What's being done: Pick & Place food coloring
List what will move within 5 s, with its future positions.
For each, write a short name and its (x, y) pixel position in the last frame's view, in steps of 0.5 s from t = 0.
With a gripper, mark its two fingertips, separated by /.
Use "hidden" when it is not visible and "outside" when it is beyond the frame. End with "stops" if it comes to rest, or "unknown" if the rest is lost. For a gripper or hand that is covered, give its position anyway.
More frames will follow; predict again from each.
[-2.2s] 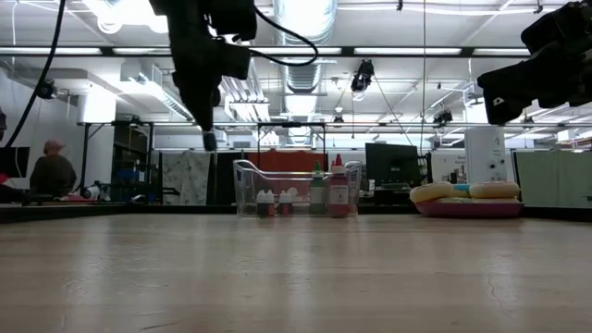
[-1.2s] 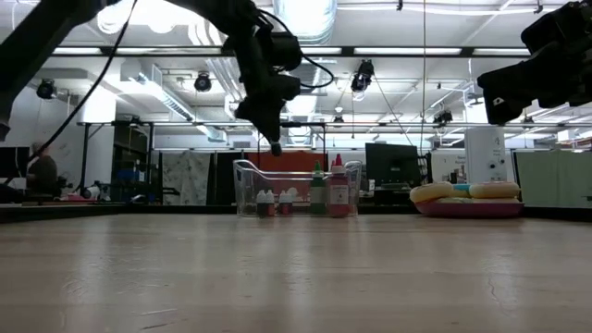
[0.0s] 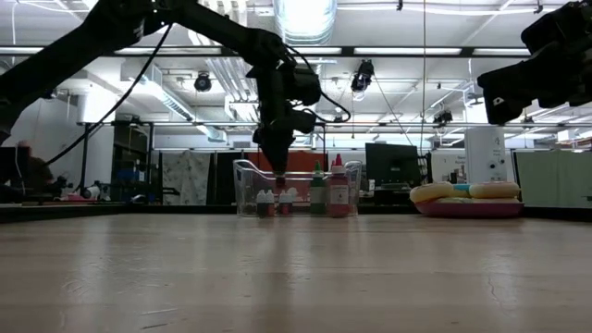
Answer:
small green food coloring bottle: (280, 177) (278, 194) (278, 203) stops
robot's left gripper: (278, 173)/(279, 173) (276, 189)/(277, 189) (277, 197)/(277, 197) (275, 197)/(277, 197) (276, 192)/(277, 192) (289, 158)/(291, 158) (293, 142)/(295, 141) (297, 139)/(298, 136) (251, 126)/(250, 122) (151, 120)/(146, 114) (78, 95)/(69, 83)

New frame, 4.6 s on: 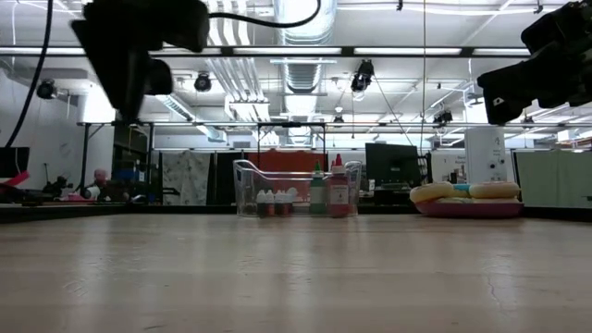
robot's left gripper: (132, 119)/(126, 112) (62, 85)/(54, 71) outside outside outside outside outside outside outside outside (32, 79)/(26, 74)

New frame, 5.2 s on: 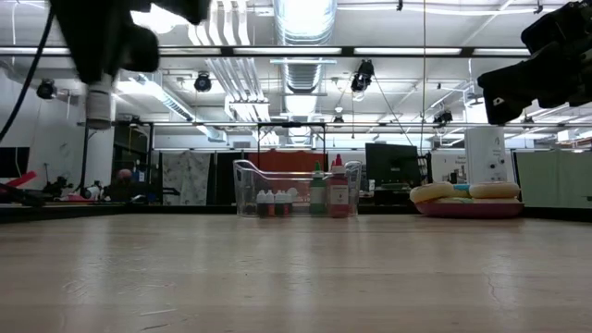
small red food coloring bottle: (99, 98) (196, 113) (243, 112) (251, 115) (254, 126) (260, 143) (252, 165) (251, 181) (252, 190) (252, 194) (252, 197)
robot's left gripper: (99, 94)/(96, 90) (199, 120)/(200, 117) (247, 105)/(248, 102) (248, 112)/(249, 110) (252, 122)/(254, 121) (259, 139)/(260, 138) (249, 162)/(251, 161) (247, 175)/(249, 175) (249, 185)/(250, 185) (250, 186)/(251, 186) (249, 190)/(251, 190)

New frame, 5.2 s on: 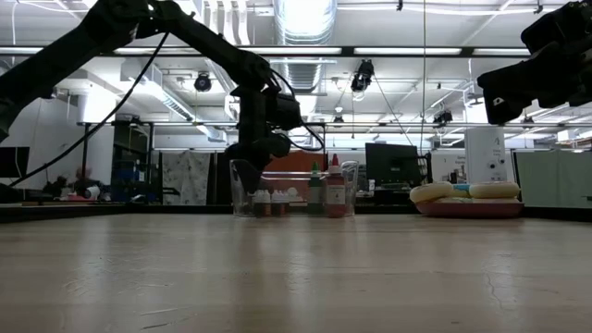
robot's left gripper: (248, 192)/(249, 192) (248, 192)/(249, 192) (247, 192)/(249, 192) (245, 190)/(249, 190) (249, 156)/(252, 155) (257, 145)/(260, 144) (261, 137)/(262, 135) (231, 131)/(229, 129) (139, 102)/(126, 95) (15, 30)/outside outside

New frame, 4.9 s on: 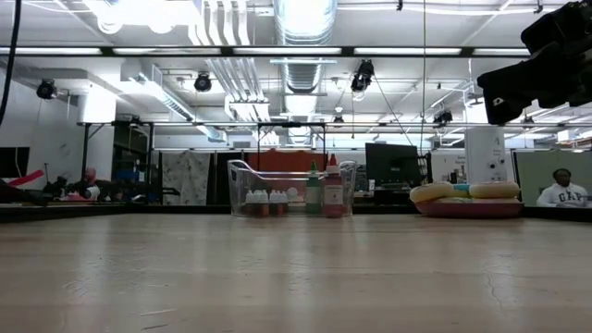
small dark food coloring bottle: hidden hidden hidden hidden hidden hidden hidden hidden hidden (153, 105) (217, 111)
robot's left gripper: outside outside outside outside outside outside outside outside outside (131, 116)/(120, 113) (238, 107)/(237, 105)

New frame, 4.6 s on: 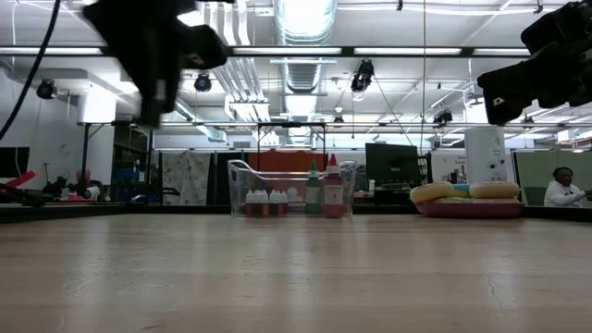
small dark food coloring bottle: (153, 105) (233, 112) (256, 124) (263, 130) (286, 139) (302, 159) (298, 184) (295, 201) stops
robot's left gripper: (162, 108)/(153, 105) (247, 111)/(246, 109) (260, 125)/(260, 125) (262, 129)/(263, 128) (291, 136)/(293, 135) (302, 159)/(303, 159) (297, 184)/(299, 184) (295, 197)/(296, 198) (295, 203)/(296, 203) (294, 203)/(296, 203) (295, 190)/(298, 190)

